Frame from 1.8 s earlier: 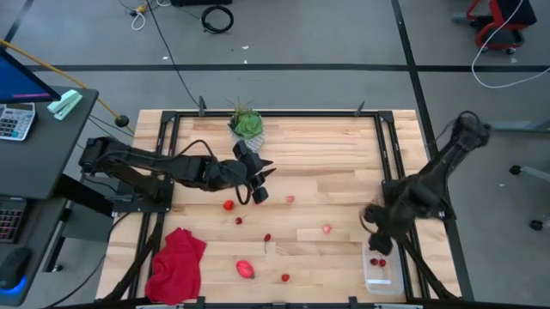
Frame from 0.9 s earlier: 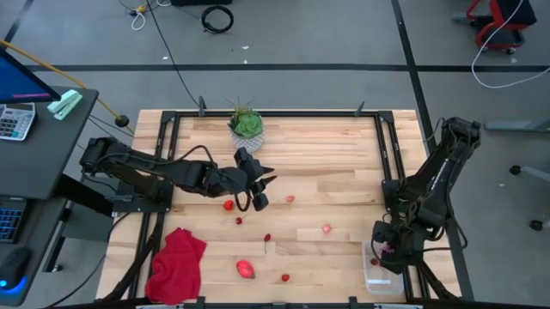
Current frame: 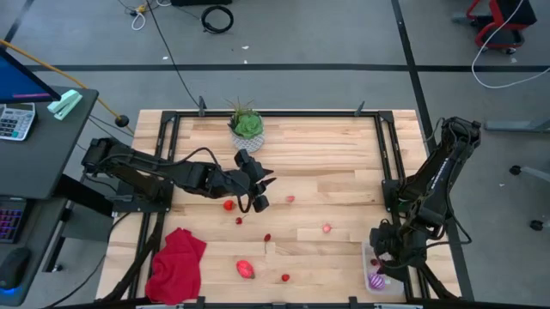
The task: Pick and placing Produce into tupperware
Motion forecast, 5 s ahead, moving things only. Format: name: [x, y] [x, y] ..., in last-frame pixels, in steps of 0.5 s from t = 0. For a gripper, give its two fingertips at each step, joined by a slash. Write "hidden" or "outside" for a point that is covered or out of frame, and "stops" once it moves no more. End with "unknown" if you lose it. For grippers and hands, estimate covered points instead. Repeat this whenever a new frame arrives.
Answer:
purple striped toy onion: [376, 281] [376, 275] [376, 269] stops
robot's left gripper: [273, 171]/[276, 178] [273, 174]/[276, 180] [250, 197]/[252, 201] [238, 201]/[240, 204] [240, 203]/[241, 208] [239, 198]/[242, 205] [238, 202]/[241, 208] [238, 201]/[241, 207] [245, 198]/[248, 204] [232, 198]/[237, 205] [227, 197]/[231, 203]
robot's right gripper: [379, 273]/[377, 256] [365, 262]/[360, 243] [327, 224]/[329, 205] [317, 208]/[323, 192] [315, 201]/[321, 185] stops

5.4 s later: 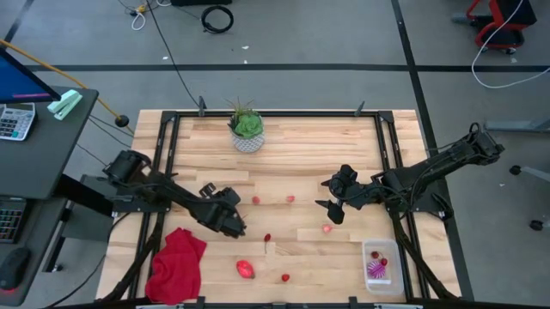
red strawberry: hidden hidden [292, 214] [320, 226] [351, 241] [362, 246] [363, 246] [363, 245] hidden [335, 194] hidden
robot's left gripper: [225, 197]/[230, 203] [230, 201]/[231, 201] [278, 200]/[278, 201] [329, 225]/[329, 225] [366, 240]/[366, 240] [372, 243]/[372, 243] [371, 248]/[371, 248] [373, 243]/[373, 243] [372, 217]/[372, 217] [346, 191]/[346, 191] [332, 173]/[332, 173]
robot's right gripper: [316, 201]/[321, 184] [316, 202]/[321, 185] [338, 214]/[340, 198] [358, 187]/[365, 173] [355, 181]/[363, 166] [357, 189]/[362, 174] [357, 189]/[362, 174] [355, 191]/[360, 175] [352, 194]/[354, 179] [345, 200]/[347, 186] [322, 202]/[325, 186]

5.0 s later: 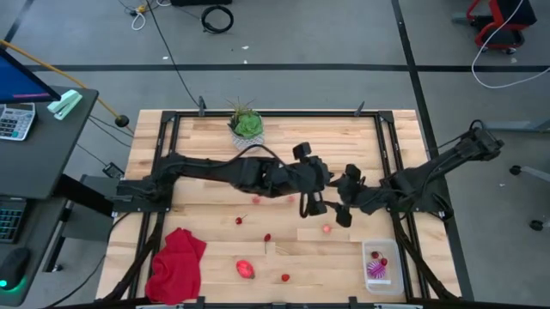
red strawberry: hidden hidden [340, 178] hidden hidden [272, 197] [293, 201] [305, 205] stops
robot's left gripper: [332, 173]/[332, 173] [355, 164]/[355, 165] [347, 178]/[347, 178] [274, 155]/[274, 155] [225, 164]/[225, 164] [269, 189]/[269, 189] [299, 193]/[299, 193] [315, 201]/[315, 201] stops
robot's right gripper: [322, 202]/[325, 186] [344, 213]/[344, 200] [349, 217]/[349, 206] [346, 220]/[347, 209] [345, 219]/[346, 207] [340, 212]/[341, 200] [319, 217]/[318, 203] [308, 218]/[308, 202] [304, 212]/[304, 196] [297, 214]/[297, 197] [299, 210]/[299, 197]

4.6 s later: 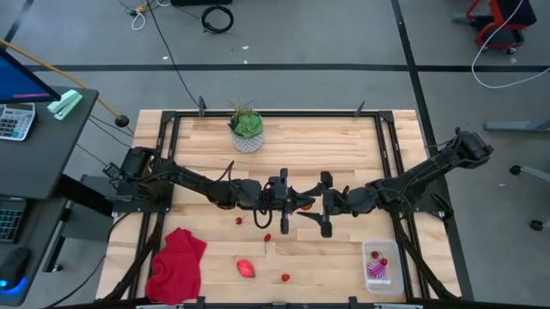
red strawberry: [306, 205] [306, 205] [306, 206] [305, 206] [305, 206] [305, 207] [307, 206] [330, 218] [365, 245] [376, 258] [374, 259]
robot's right gripper: [297, 213]/[298, 197] [299, 210]/[300, 199] [300, 209]/[300, 200] [300, 215]/[300, 200] [299, 213]/[299, 200] [299, 212]/[299, 201] [300, 212]/[300, 202] [326, 218]/[325, 209] [363, 261]/[363, 254] [380, 267]/[383, 259] [381, 270]/[385, 258]

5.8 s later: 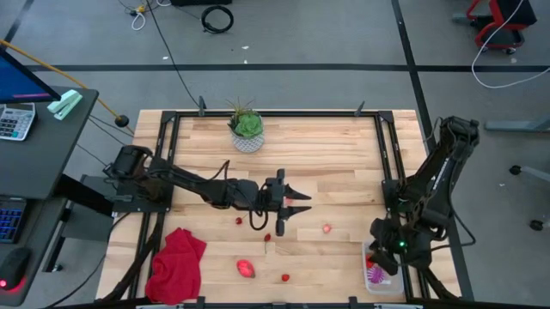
small pink fruit: [327, 228] [327, 228] [327, 228] [327, 228] hidden hidden hidden hidden [383, 250] stops
robot's left gripper: [311, 199]/[311, 208] [297, 196]/[298, 204] [296, 200]/[297, 207] [295, 205]/[296, 213] [295, 205]/[296, 213] [295, 205]/[295, 213] [295, 205]/[296, 213] [295, 204]/[296, 212] [294, 199]/[295, 206] stops
robot's right gripper: [367, 259]/[369, 248] [335, 237]/[335, 222] [324, 229]/[328, 217] [324, 232]/[328, 221] [330, 233]/[330, 229] [376, 255]/[377, 251] [382, 259]/[384, 252] [366, 258]/[368, 250] [319, 230]/[319, 219] [294, 204]/[297, 190] [288, 202]/[293, 191]

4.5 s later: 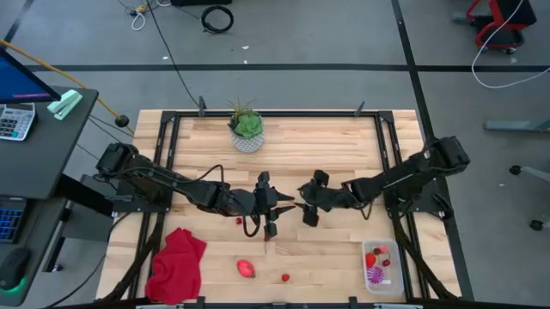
small pink fruit: [290, 199] hidden hidden hidden hidden [331, 227] [352, 238] [374, 249] [382, 254] hidden [384, 257]
robot's left gripper: [294, 199]/[295, 206] [294, 199]/[295, 206] [295, 199]/[296, 206] [295, 199]/[296, 206] [294, 199]/[295, 206] [294, 199]/[295, 206] [294, 199]/[295, 206] [294, 199]/[295, 206] [294, 199]/[295, 206] [294, 199]/[295, 206] [292, 185]/[294, 193]
robot's right gripper: [294, 204]/[297, 190] [288, 202]/[293, 191] [289, 202]/[293, 194] [290, 200]/[292, 196] [293, 199]/[294, 196] [344, 250]/[344, 247] [374, 274]/[374, 271] [383, 260]/[384, 256] [378, 262]/[380, 254] [339, 245]/[338, 235] [292, 222]/[293, 211]

